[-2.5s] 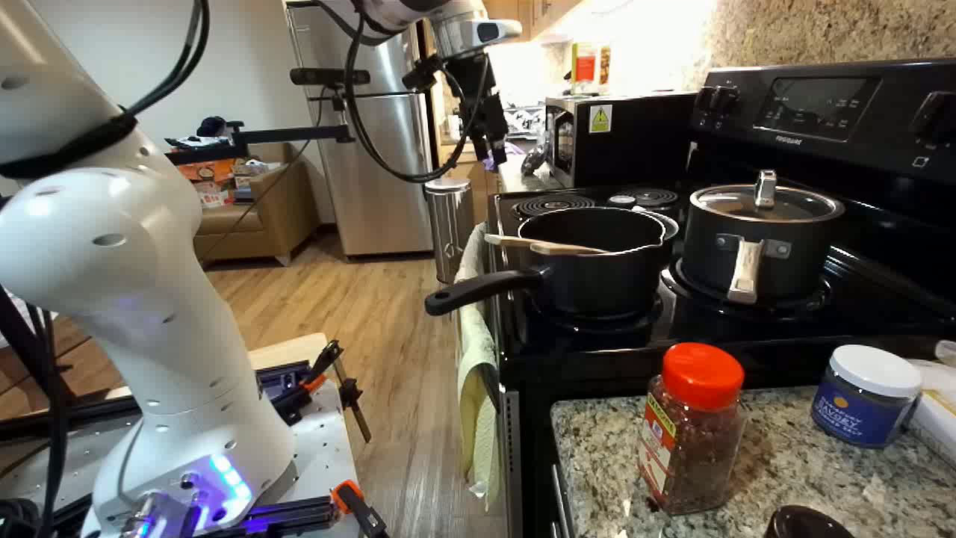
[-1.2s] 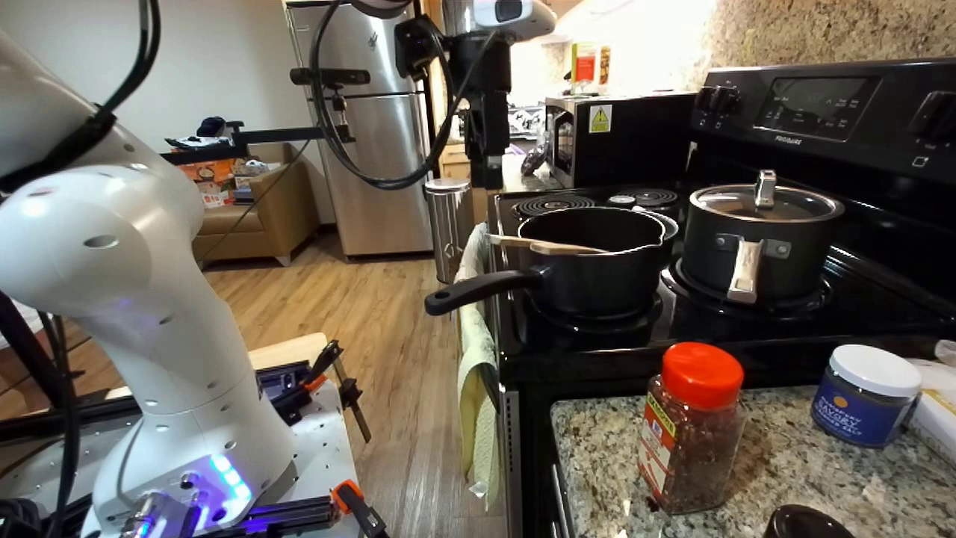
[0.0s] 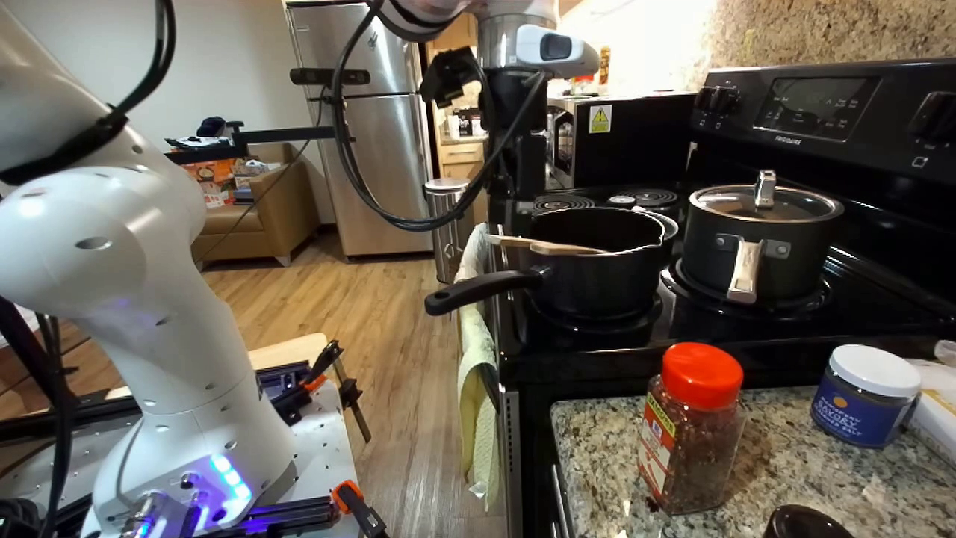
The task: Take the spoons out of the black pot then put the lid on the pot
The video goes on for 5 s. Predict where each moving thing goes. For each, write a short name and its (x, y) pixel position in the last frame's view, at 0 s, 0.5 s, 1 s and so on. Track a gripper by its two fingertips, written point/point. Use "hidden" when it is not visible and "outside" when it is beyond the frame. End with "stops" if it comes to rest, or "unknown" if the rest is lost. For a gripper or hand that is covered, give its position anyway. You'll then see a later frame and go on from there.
slotted wooden spoon: (568, 256) (567, 255) (565, 254) (565, 251) (565, 241) (565, 232) (564, 222) (564, 209) (568, 199) (578, 195) (600, 193)
flat wooden spoon: (586, 257) (586, 257) (586, 257) (586, 254) (587, 243) (588, 232) (589, 222) (598, 213) (589, 308) (565, 457) hidden
gripper: (519, 234)/(498, 225) (525, 243)/(502, 232) (516, 252)/(501, 239) (510, 253)/(504, 247) (509, 248)/(503, 243) (504, 229)/(498, 225) (502, 217)/(496, 213) (501, 203)/(495, 200) (505, 199)/(500, 195) (510, 201)/(505, 196) (525, 194)/(520, 188)

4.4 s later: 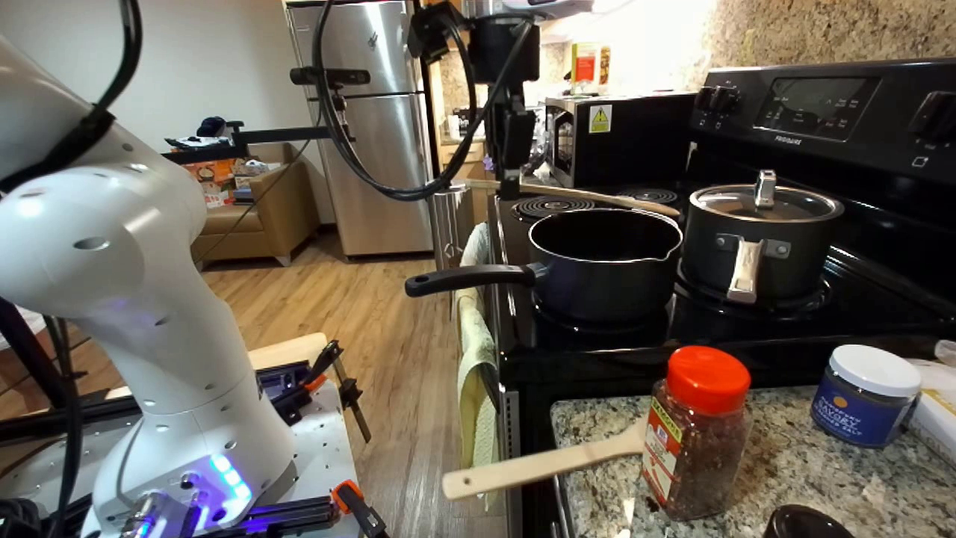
slotted wooden spoon: (574, 196) (596, 194) (618, 191) (639, 204) (651, 245) (654, 286) (636, 322) (619, 324) (607, 345) (612, 371) (624, 372)
gripper: (510, 200)/(505, 196) (522, 196)/(517, 191) (538, 184)/(535, 176) (517, 220)/(521, 208) (503, 243)/(514, 228) (499, 281)/(511, 266) (493, 327)/(502, 311) (499, 334)/(503, 320) (495, 358)/(499, 343) (507, 385)/(508, 369) (524, 395)/(522, 378)

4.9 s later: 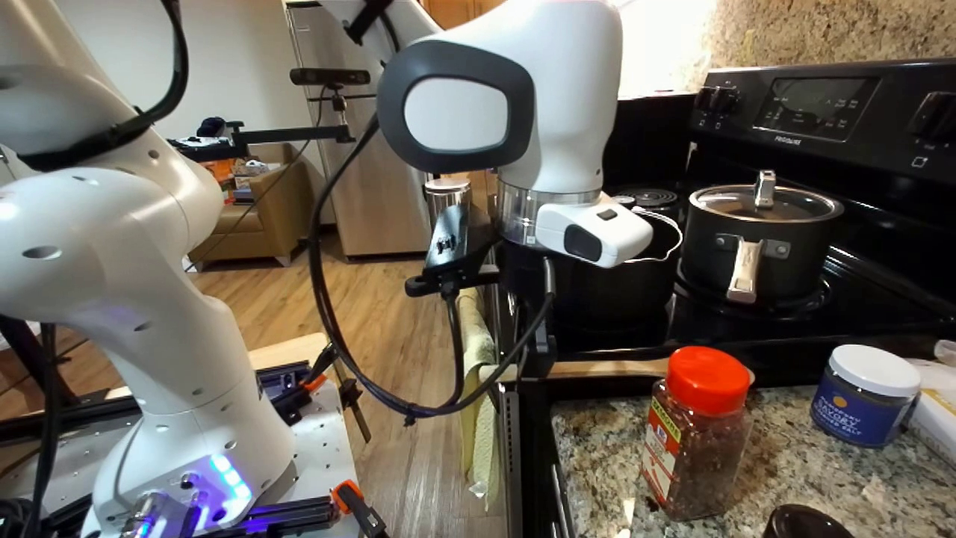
slotted wooden spoon: (624, 368) (618, 403) (615, 413) stops
gripper: (525, 391)/(523, 374) (520, 422)/(517, 402) (537, 432)/(534, 383) (541, 388)/(545, 329) (517, 248)/(525, 213) (542, 140)/(528, 128) (590, 153)/(566, 141) (591, 147)/(567, 136) (610, 130)/(574, 126) (630, 158)/(588, 155) (649, 181)/(603, 178)

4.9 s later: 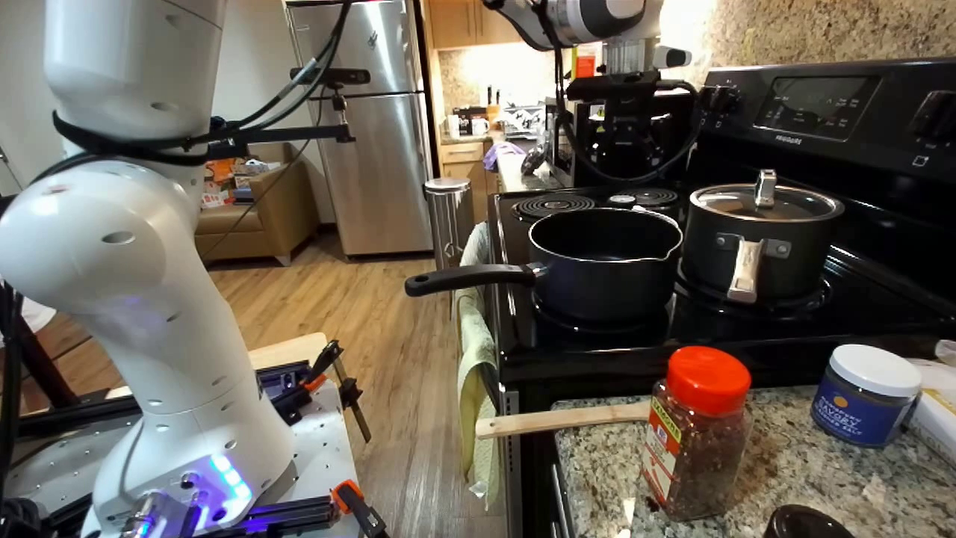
glass lid with black knob: (623, 223) (623, 223) (623, 223) (623, 223) (626, 217) (633, 193) (627, 151) (630, 157) (616, 176) (604, 194) (601, 208)
gripper: (647, 179)/(602, 175) (648, 194)/(602, 189) (646, 203)/(601, 197) (636, 213)/(601, 208) (633, 214)/(605, 209) (645, 178)/(615, 176) (639, 128)/(607, 128) (641, 128)/(610, 125) (631, 161)/(606, 153) (608, 171)/(589, 162) (606, 184)/(591, 173)

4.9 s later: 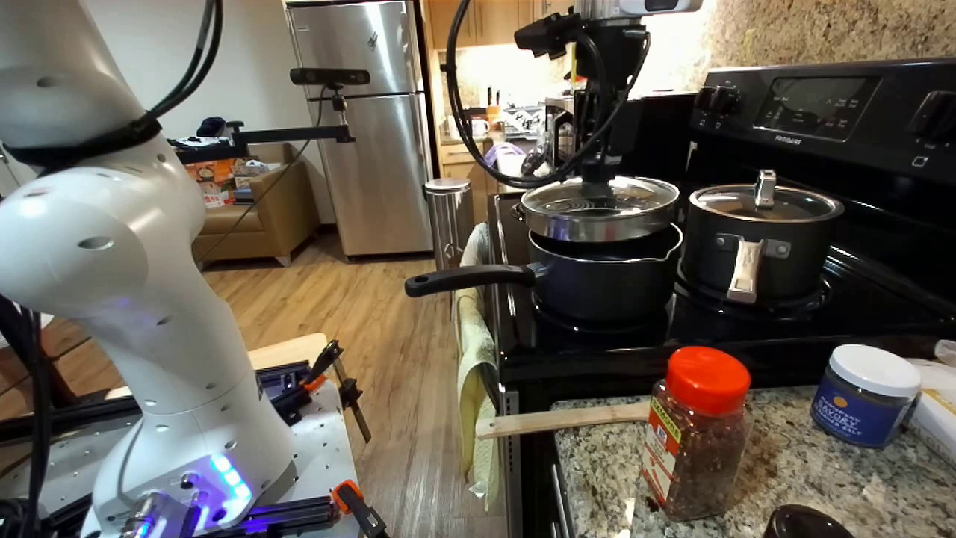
black saucepan: (597, 266) (597, 266) (597, 266) (596, 266) (593, 266) (579, 270) (576, 271) (589, 270) (605, 269) stops
glass lid with black knob: (600, 206) (603, 217) (608, 217) (610, 218) (600, 223) (586, 228) (584, 230) (598, 232) (614, 233) stops
gripper: (605, 182)/(589, 171) (608, 194)/(594, 182) (617, 195)/(601, 182) (614, 198)/(599, 185) (601, 205)/(587, 192) (586, 211)/(573, 198) (586, 211)/(572, 199) (602, 216)/(585, 203) (624, 214)/(604, 202) (645, 208)/(609, 190) (640, 149)/(601, 139)

